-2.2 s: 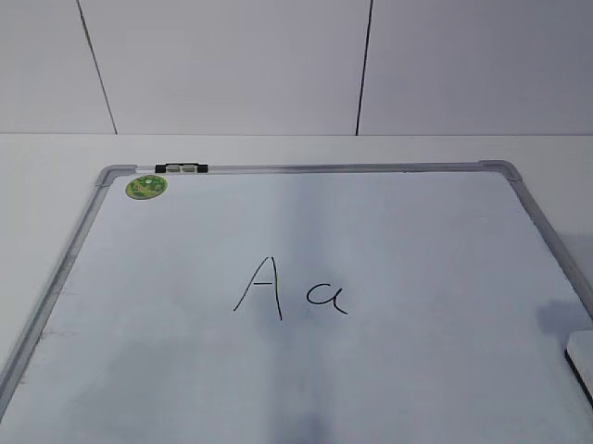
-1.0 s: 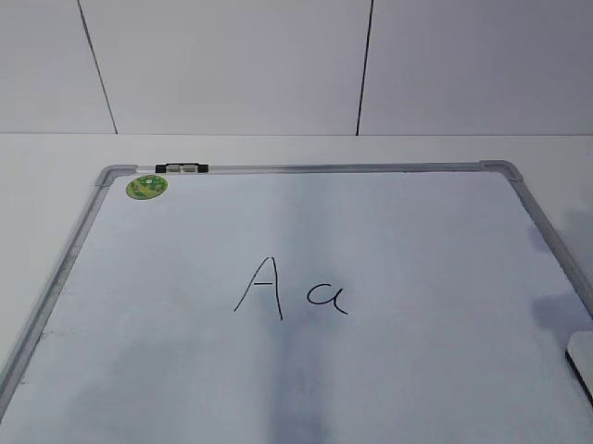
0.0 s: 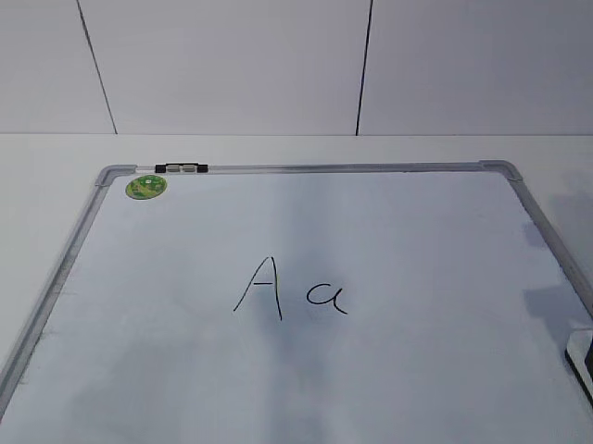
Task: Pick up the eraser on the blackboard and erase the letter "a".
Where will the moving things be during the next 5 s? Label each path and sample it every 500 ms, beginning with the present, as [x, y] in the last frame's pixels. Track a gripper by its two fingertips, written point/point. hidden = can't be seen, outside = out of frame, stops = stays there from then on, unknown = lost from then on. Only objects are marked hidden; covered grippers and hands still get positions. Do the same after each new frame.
right gripper: [591, 375]/[591, 363] [589, 376]/[591, 364] [590, 380]/[591, 368] [591, 394]/[591, 381] [591, 392]/[591, 380] [591, 406]/[591, 393] [591, 407]/[591, 393] [591, 407]/[591, 393] [591, 407]/[591, 393] [591, 407]/[591, 393] [585, 404]/[591, 391]

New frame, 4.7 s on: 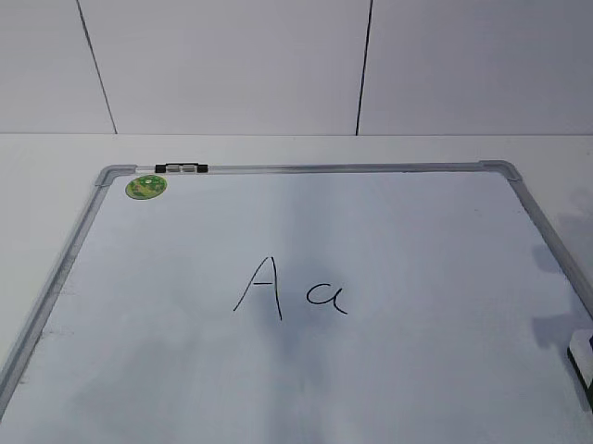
white eraser with black felt: [587, 363] [584, 368] [580, 361] [573, 353] [574, 332] [564, 288] [549, 268] [542, 265] [535, 265] stops
left gripper: outside outside outside outside outside outside [29, 268]/[0, 266] [39, 280]/[10, 284] [50, 286]/[23, 291] [55, 293]/[28, 297] [55, 295]/[28, 299]
right gripper: [591, 407]/[591, 393] [581, 401]/[591, 388] [562, 374]/[591, 363] [549, 357]/[591, 346] [552, 339]/[591, 328] [534, 298]/[591, 287] [513, 276]/[591, 265] [507, 274]/[590, 264] [503, 274]/[584, 265] stops

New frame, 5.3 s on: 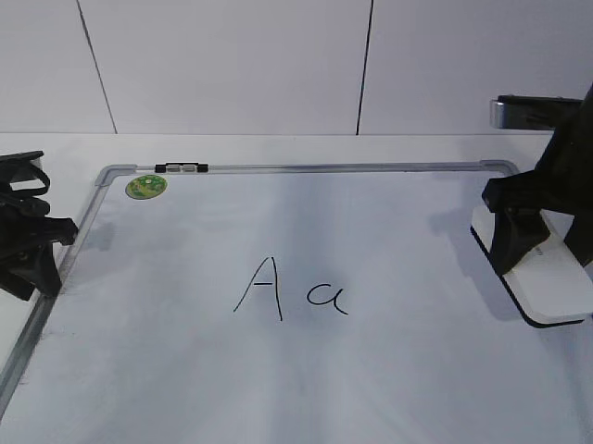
white eraser with black felt: [532, 265] [532, 265] [532, 265] [503, 273] [474, 280] [408, 270] [385, 302] [375, 312] [367, 320] stops
left gripper: [54, 295]/[27, 300] [53, 296]/[38, 298] stops
right gripper: [499, 275]/[582, 265] [499, 275]/[581, 265] [499, 275]/[581, 265] [470, 283]/[549, 271] [441, 290]/[516, 277] [379, 280]/[446, 258] [358, 315]/[420, 289] [347, 324]/[410, 297] [339, 332]/[402, 305] stops

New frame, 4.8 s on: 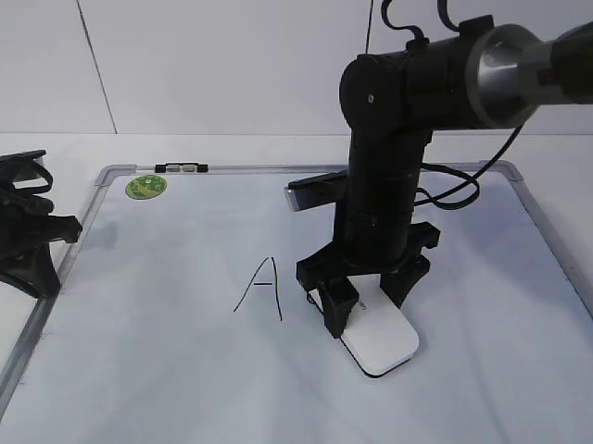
white eraser with black felt: [363, 324] [367, 315] [369, 307] [361, 306] [352, 309] [366, 298] [354, 305] [342, 314] [349, 309] [372, 285] [392, 245]
right gripper: [336, 337]/[398, 308] [339, 327]/[401, 302] [341, 319]/[403, 295] [334, 319]/[395, 293] [325, 323]/[386, 295] [339, 310]/[400, 287] [328, 318]/[389, 292] [315, 329]/[376, 299] [322, 323]/[384, 296] [344, 296]/[406, 275] [363, 253]/[425, 237]

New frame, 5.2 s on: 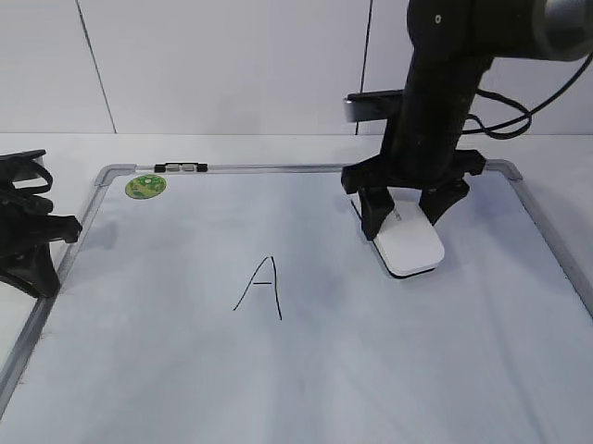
white eraser with black felt: [398, 232] [442, 204] [472, 192] [502, 185] [523, 189] [545, 189] [555, 208] [564, 228] [565, 254] [558, 269] [558, 276]
right gripper: [370, 240]/[432, 225] [411, 208]/[477, 199] [441, 195]/[508, 190] [469, 188]/[538, 185] [489, 195]/[563, 190] [508, 194]/[584, 189] [520, 214]/[588, 210] [531, 235]/[591, 230] [529, 261]/[591, 256] [517, 277]/[591, 272] [517, 284]/[591, 282]

